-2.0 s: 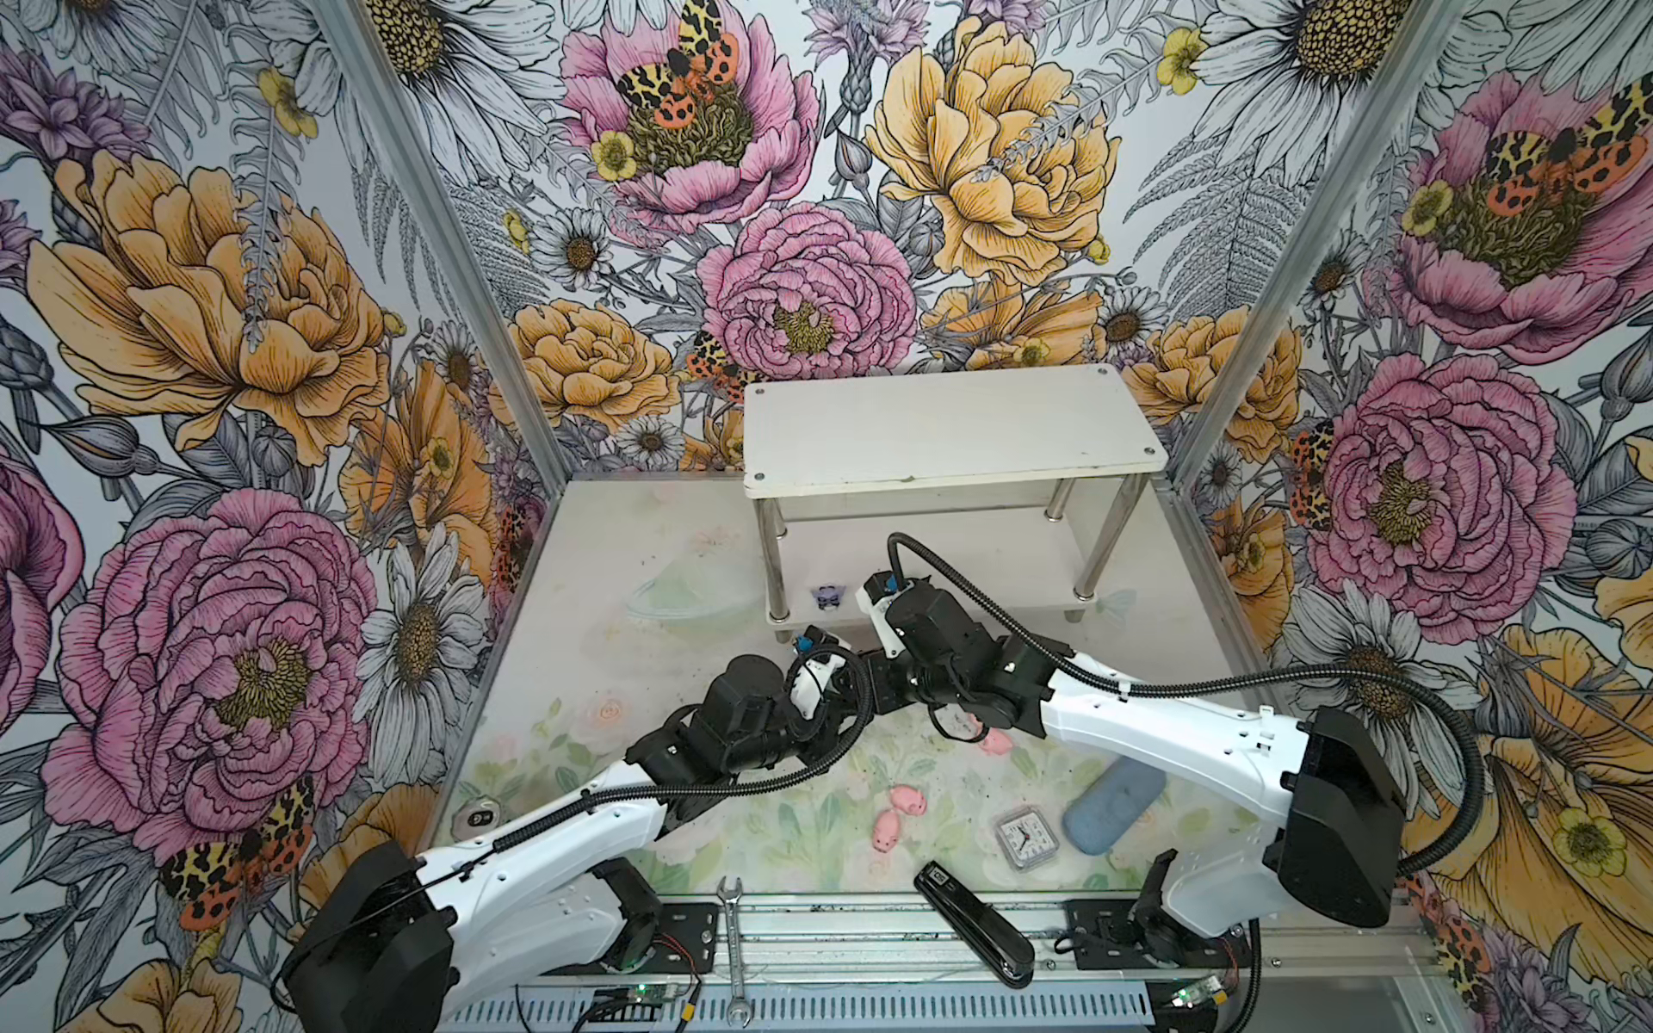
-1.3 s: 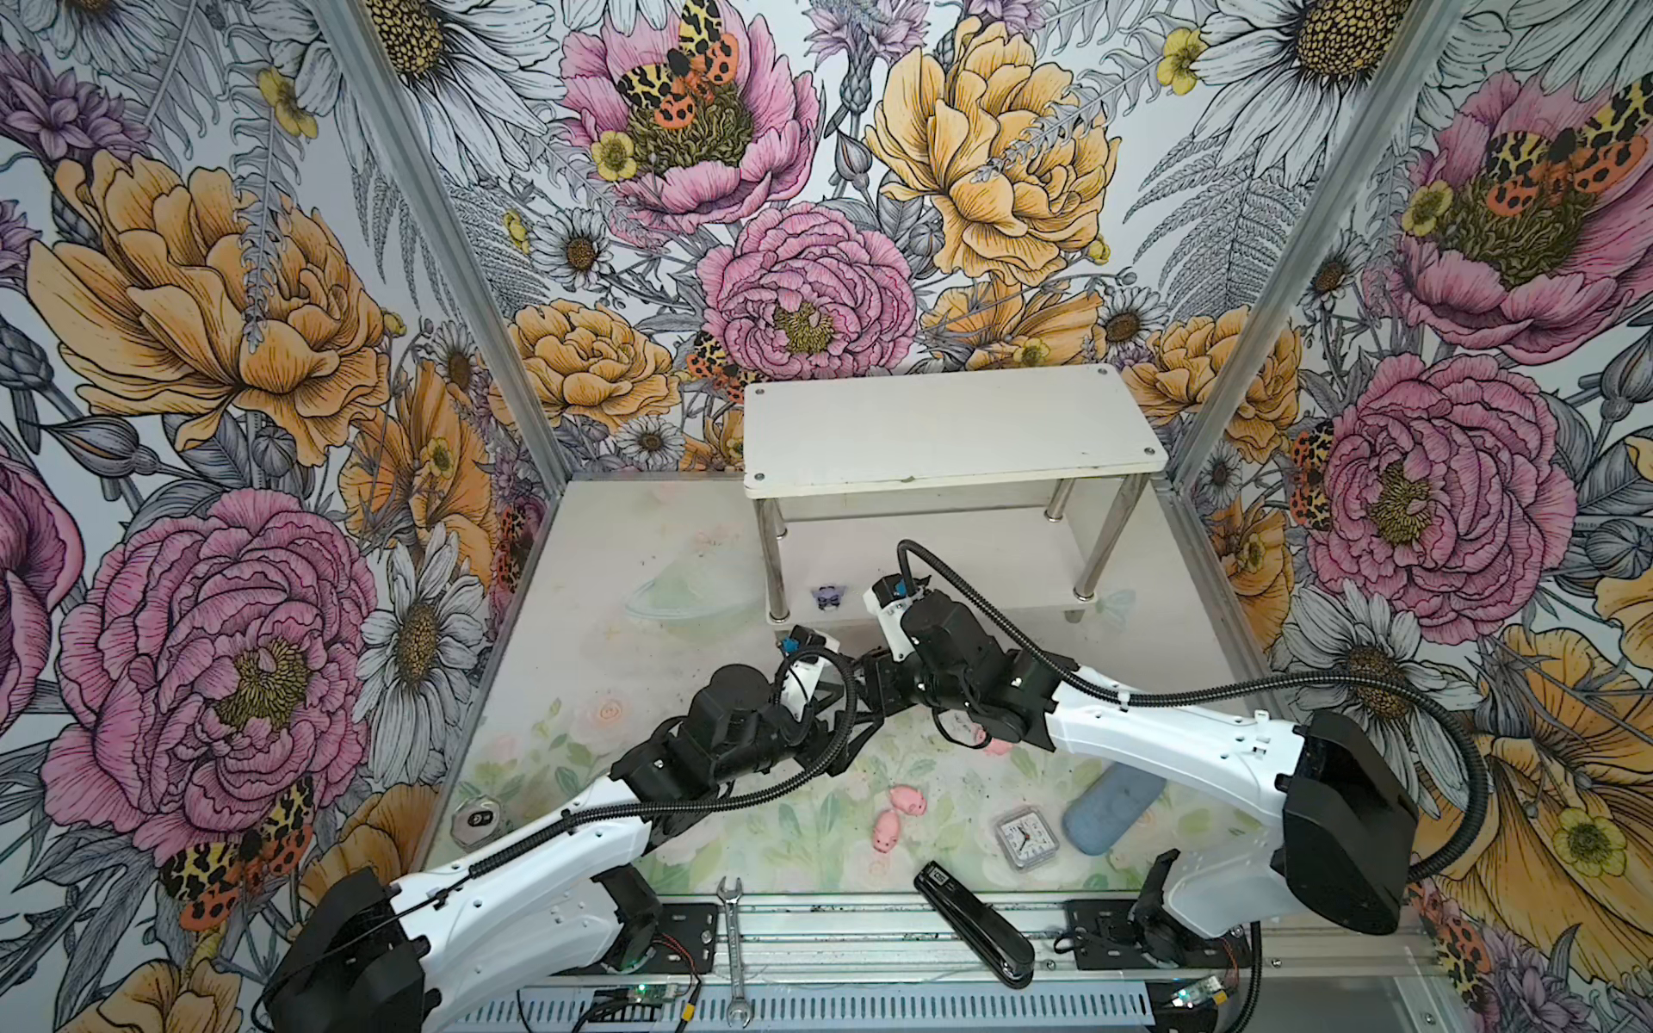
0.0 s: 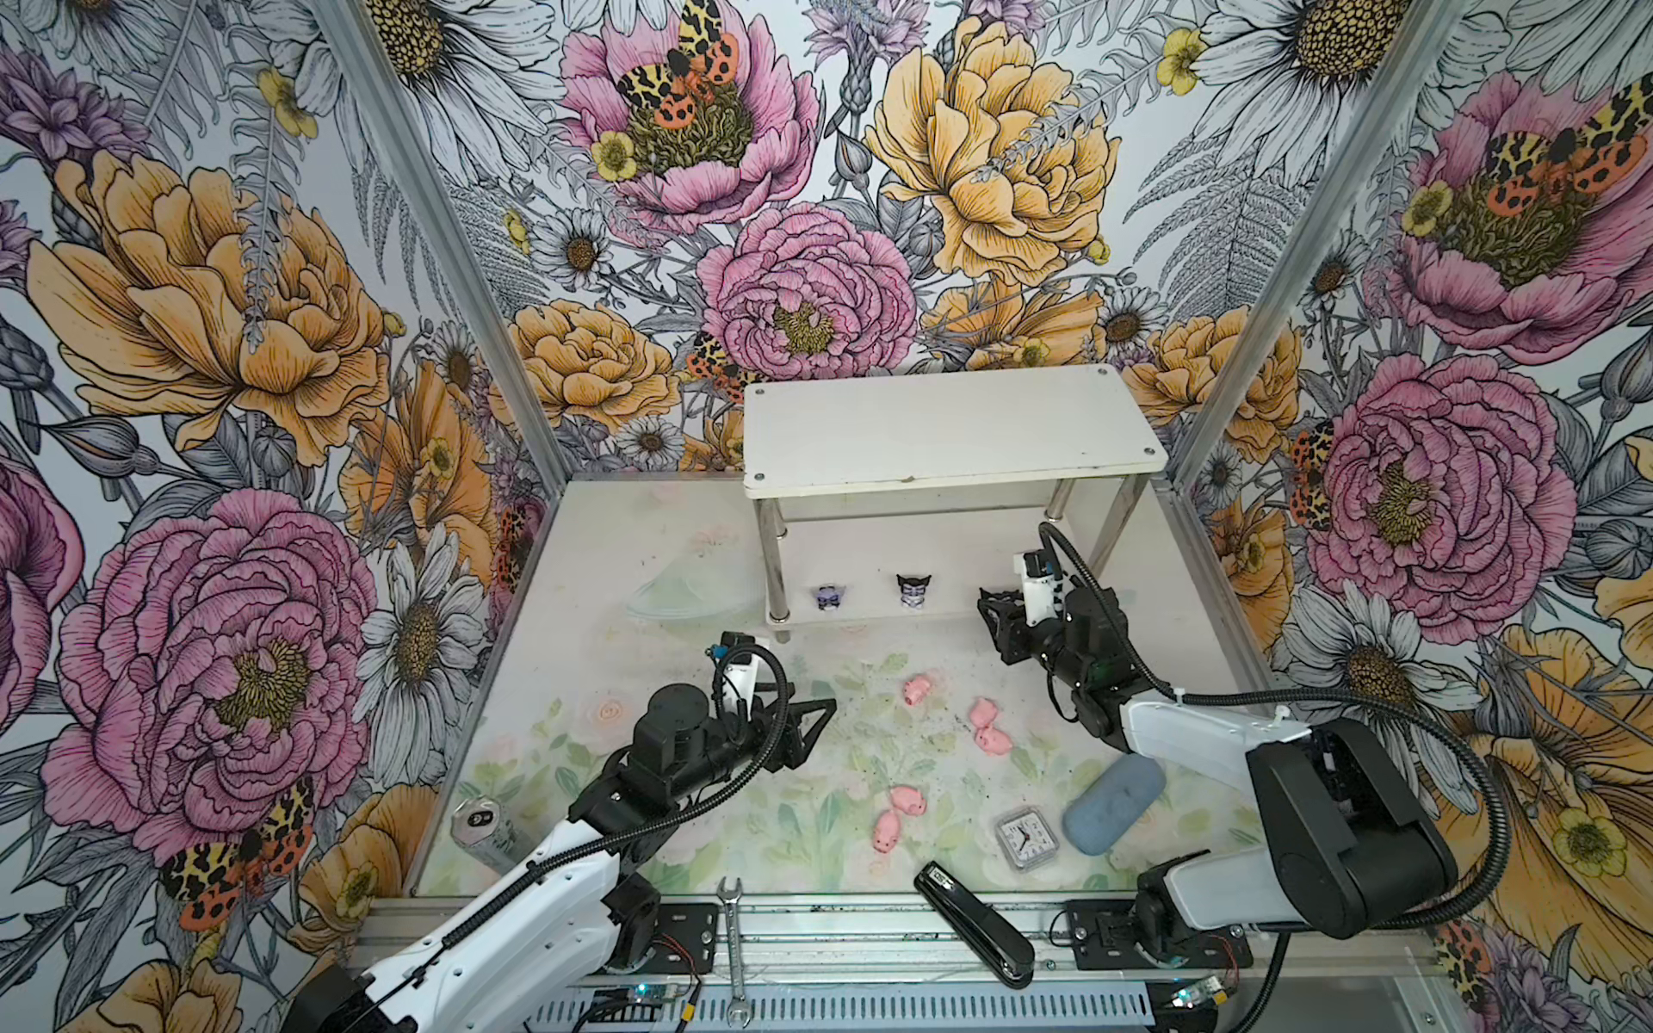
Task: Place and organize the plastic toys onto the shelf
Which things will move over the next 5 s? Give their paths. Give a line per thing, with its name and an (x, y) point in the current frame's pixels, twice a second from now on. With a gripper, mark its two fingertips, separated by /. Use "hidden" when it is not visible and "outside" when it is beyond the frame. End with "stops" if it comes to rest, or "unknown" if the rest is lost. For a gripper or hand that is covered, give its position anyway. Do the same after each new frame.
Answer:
robot's right gripper: (981, 603)/(1002, 597) (986, 592)/(1007, 588) (996, 577)/(1017, 574) (996, 577)/(1016, 575) (996, 578)/(1016, 577) (988, 592)/(1021, 591) (991, 590)/(1021, 589) (980, 585)/(1012, 584) (968, 585)/(1018, 584) (984, 592)/(1041, 591) (1029, 607)/(1092, 608)

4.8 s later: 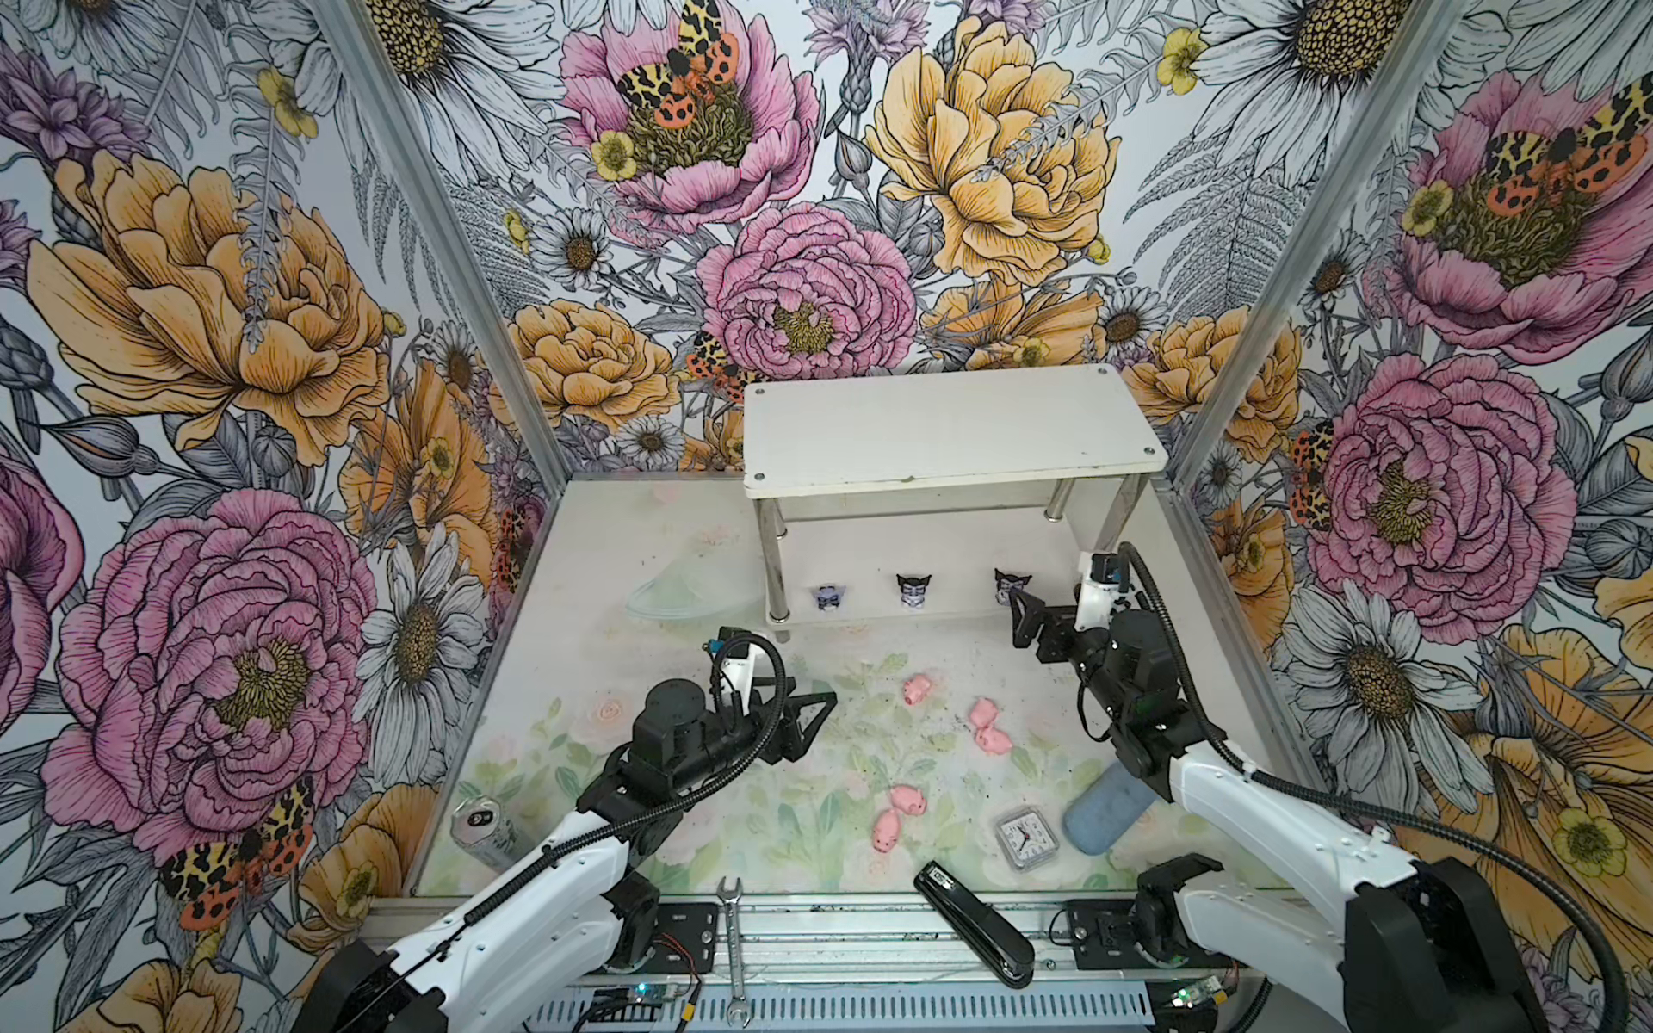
robot's left gripper: (795, 682)/(834, 699) (795, 692)/(833, 707) (781, 701)/(820, 711) (774, 718)/(815, 723) stops
robot's right gripper: (1013, 591)/(1075, 590) (1046, 647)/(1067, 649) (1017, 657)/(1018, 657) (934, 679)/(936, 679) (914, 688)/(915, 688) (948, 708)/(949, 708) (906, 677)/(907, 677) (945, 719)/(946, 719) (918, 697)/(945, 694) (904, 692)/(927, 690) (902, 686)/(935, 682)

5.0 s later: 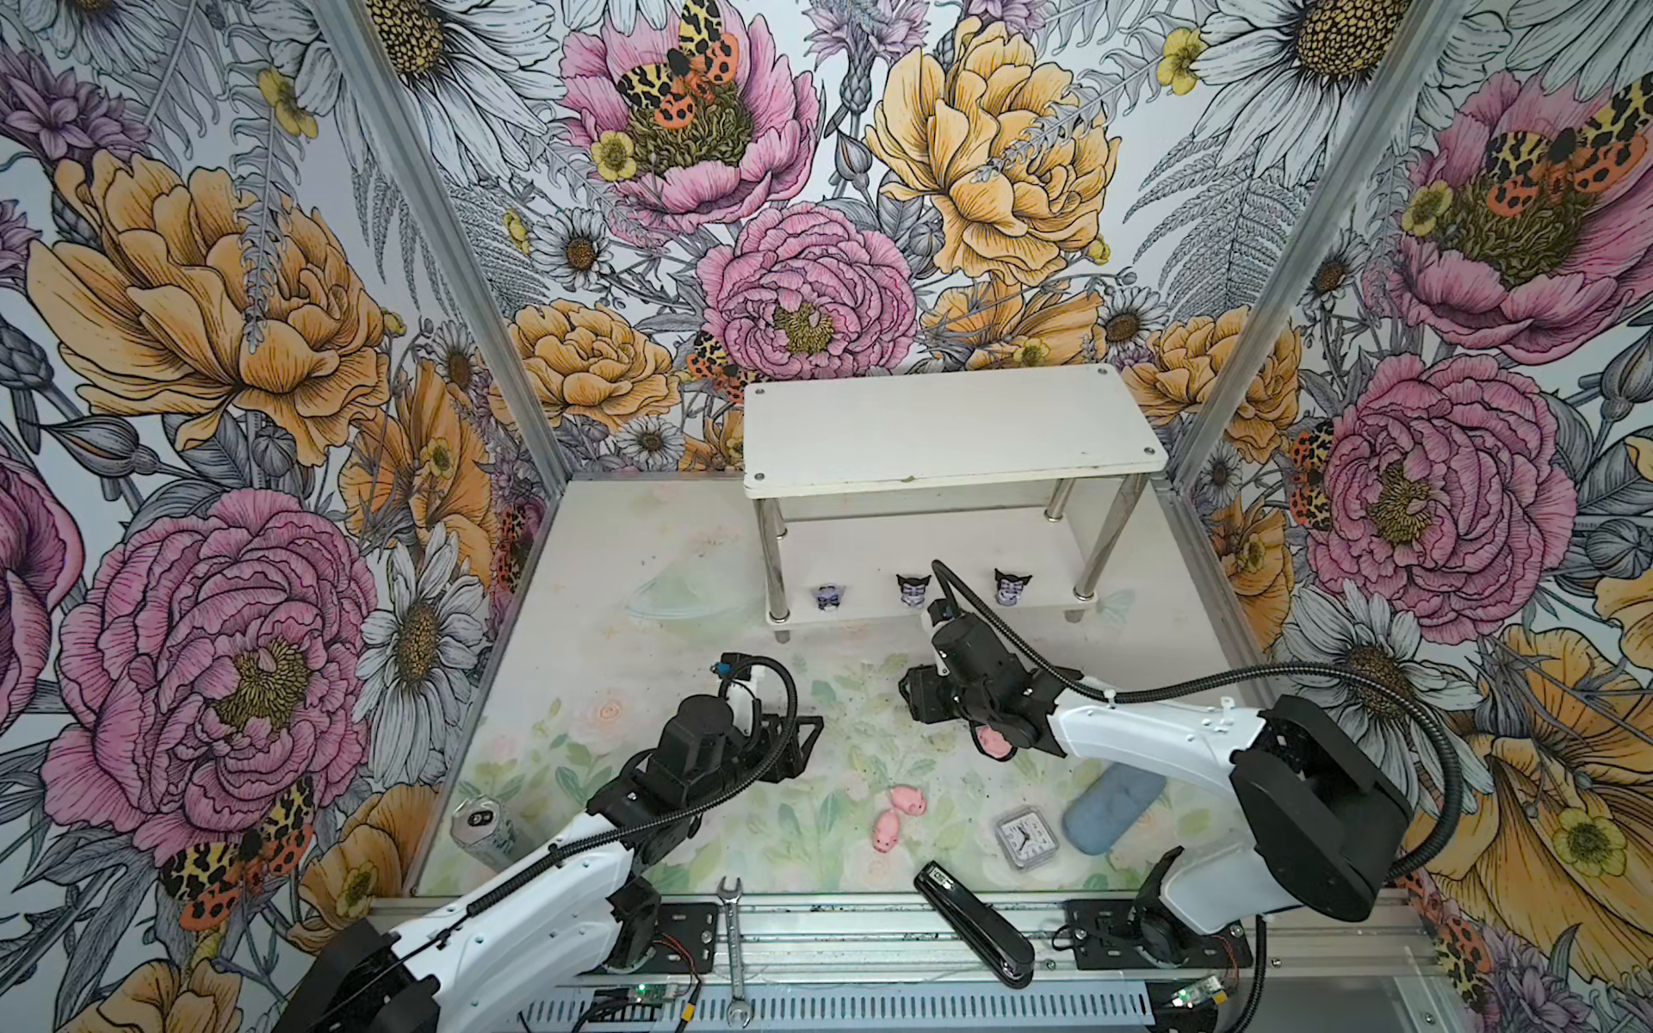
pink toy pig: hidden hidden (868, 628) (829, 561) (775, 473) (799, 456) (796, 444) (790, 436) (793, 439) hidden hidden
robot's left gripper: (779, 719)/(821, 723) (798, 719)/(840, 726) (783, 704)/(826, 710) (728, 702)/(773, 698) stops
robot's right gripper: (902, 686)/(935, 682) (906, 703)/(928, 700) (892, 679)/(894, 678) (834, 545)/(836, 544) (781, 479)/(783, 477) (809, 462)/(813, 460) (796, 473)/(823, 458) (786, 457)/(823, 439) (780, 446)/(814, 432) stops

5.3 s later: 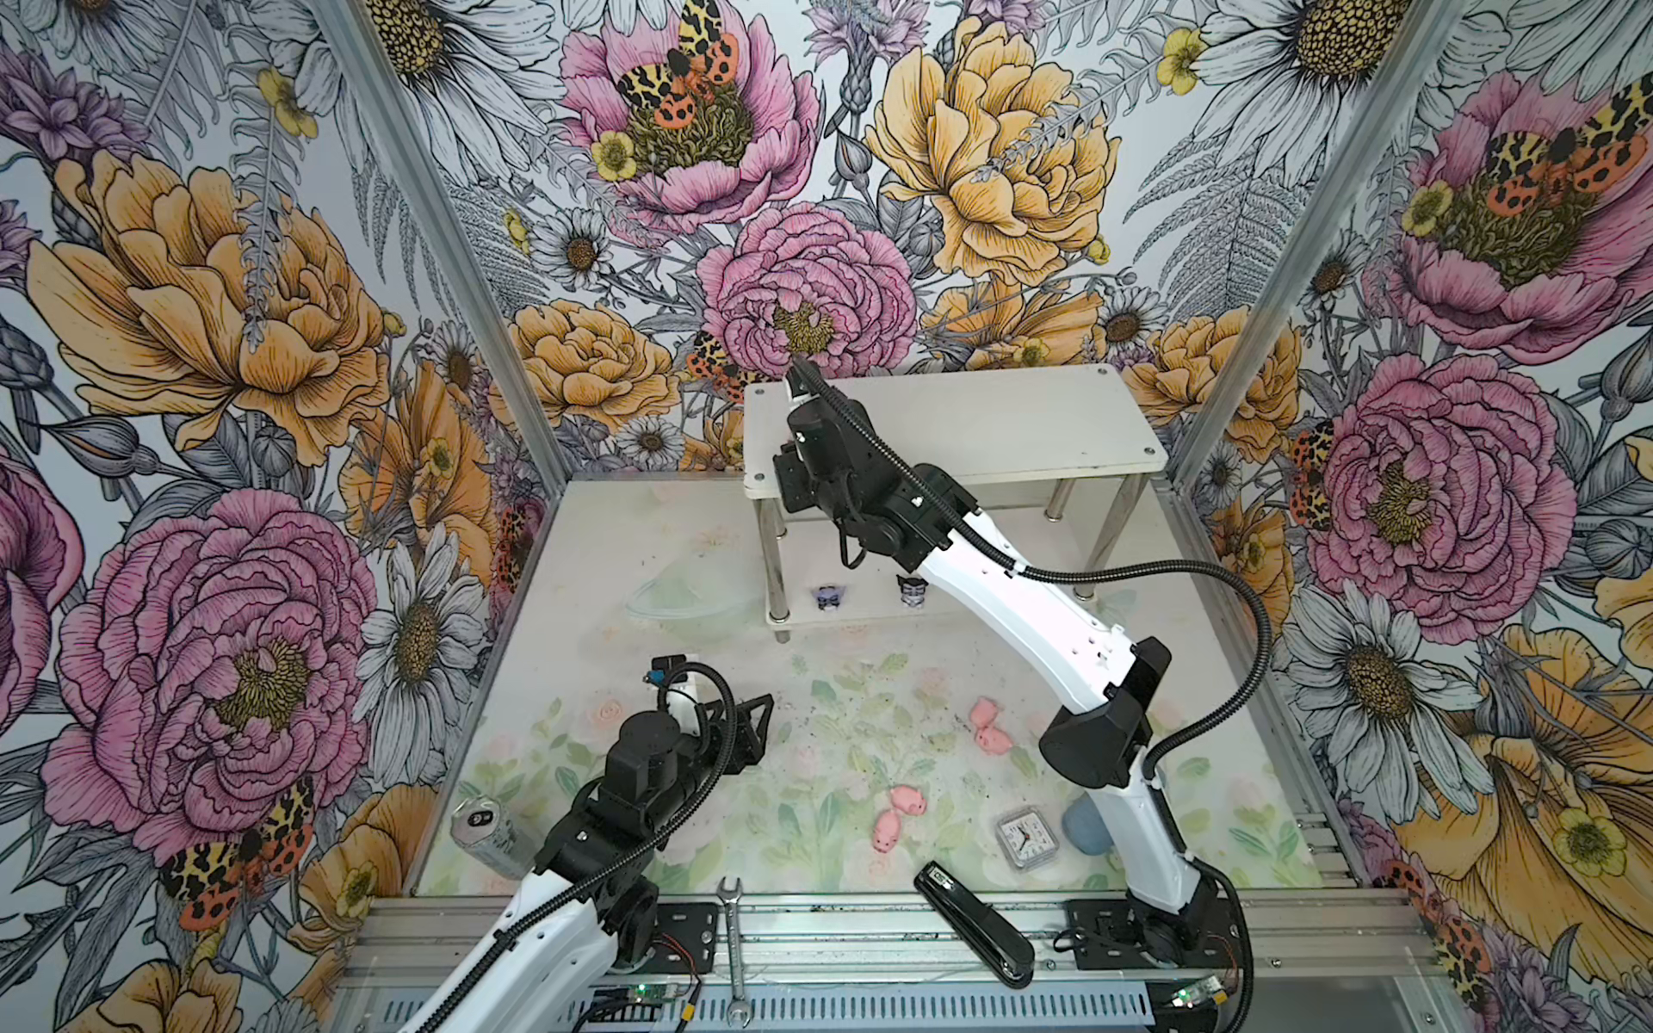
pink toy pig: (907, 798) (907, 798) (907, 798) (907, 798) (907, 798) hidden hidden hidden (918, 483) (901, 436) hidden
robot's left gripper: (722, 704)/(770, 701) (722, 706)/(770, 701) (723, 707)/(771, 702) (757, 724)/(798, 729) (776, 749)/(820, 760) (784, 755)/(829, 763) (792, 750)/(837, 758) (796, 746)/(841, 754) stops
robot's right gripper: (788, 451)/(810, 445) (780, 466)/(819, 454) (793, 451)/(830, 439) (837, 521)/(841, 520) (908, 703)/(934, 686) (905, 808)/(935, 777) (906, 801)/(920, 789) (913, 699)/(918, 697) (919, 450)/(923, 449) (900, 449)/(904, 448) (893, 438)/(901, 436)

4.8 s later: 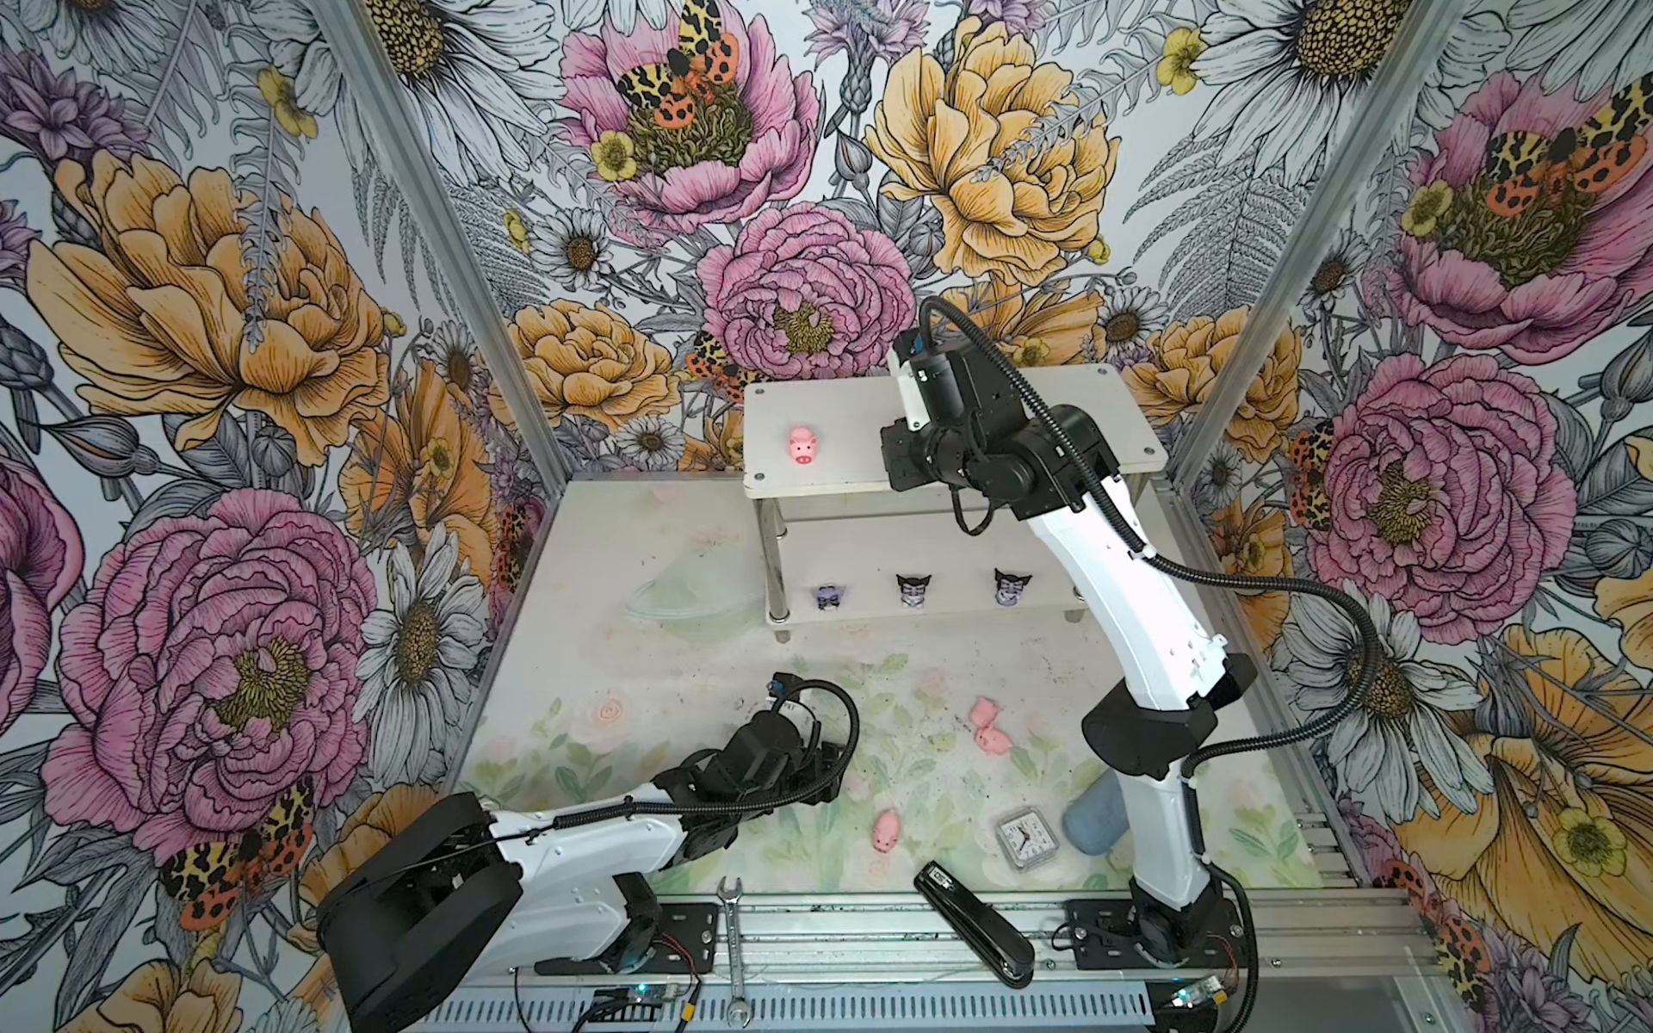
robot's right gripper: (897, 440)/(903, 438) (885, 434)/(895, 432) (874, 433)/(898, 429) (861, 434)/(891, 431) (868, 434)/(883, 432) (869, 438)/(899, 435) (873, 439)/(894, 437) (884, 433)/(909, 432) (864, 435)/(902, 434) (858, 437)/(899, 435) (905, 479)/(950, 472)

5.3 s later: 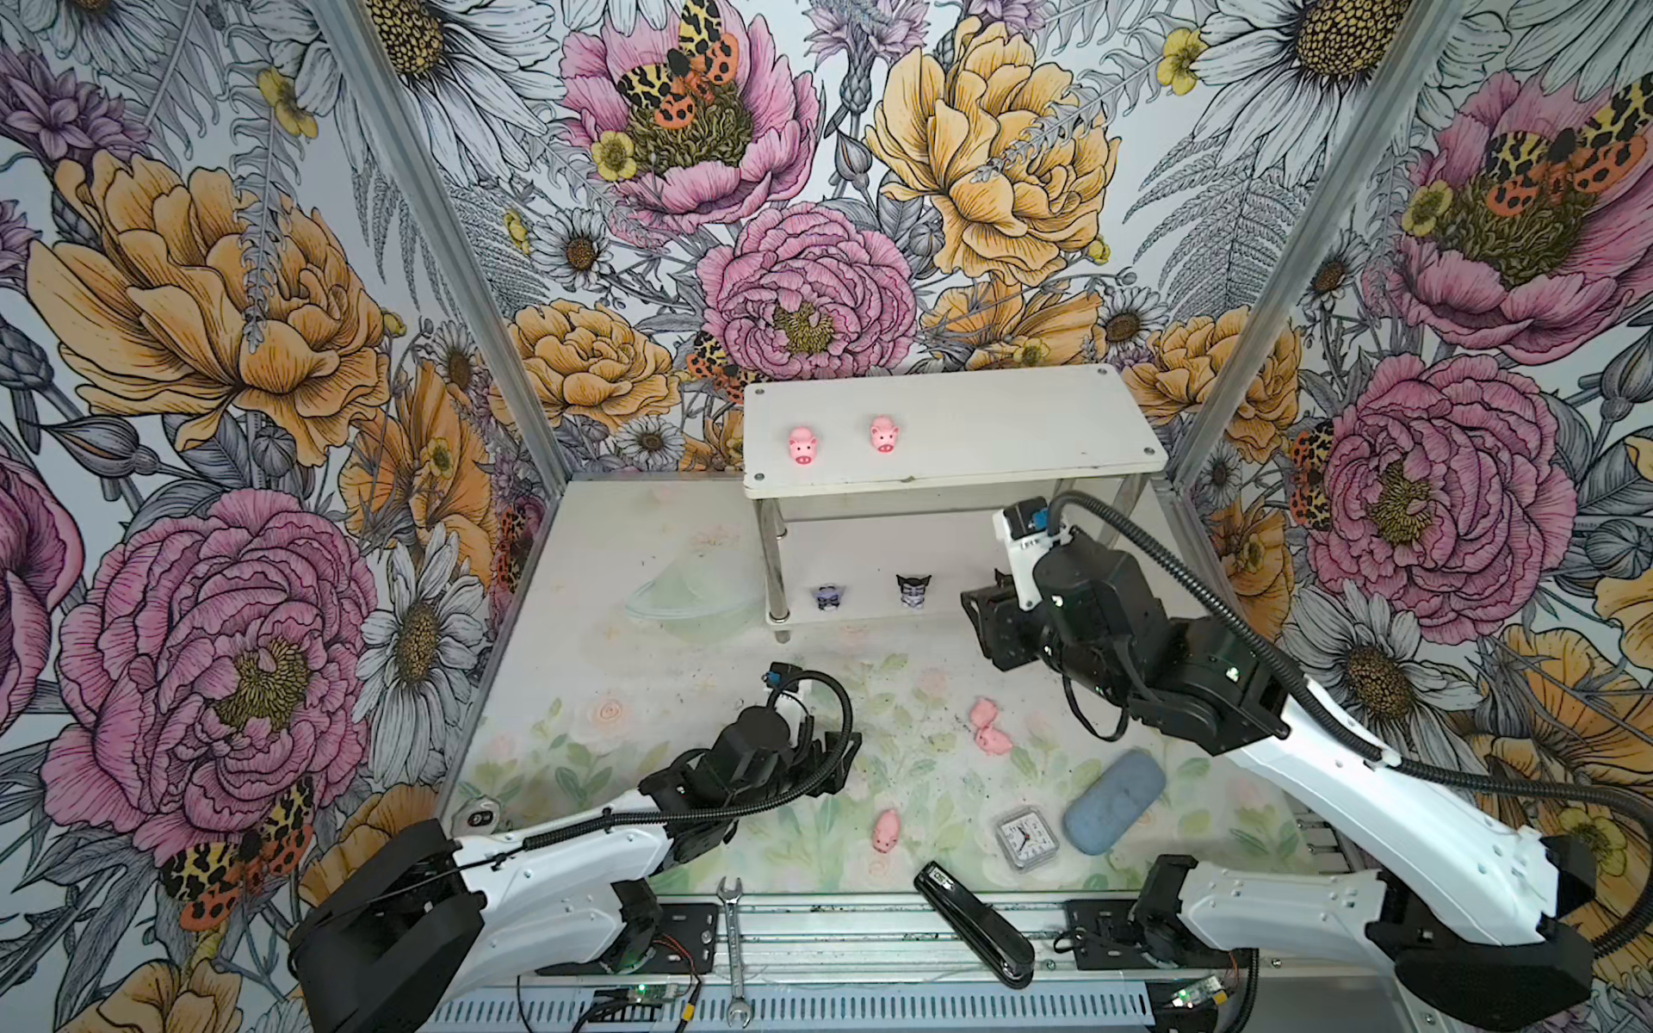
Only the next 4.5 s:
robot's left gripper: (811, 728)/(859, 739) (825, 736)/(872, 748) (797, 713)/(846, 717) (770, 717)/(819, 715) stops
robot's right gripper: (963, 597)/(1003, 585) (991, 740)/(1021, 734) (867, 831)/(901, 805) (859, 843)/(897, 820) (878, 827)/(895, 819) (937, 631)/(954, 624) (1016, 438)/(1038, 431) (967, 427)/(984, 420) stops

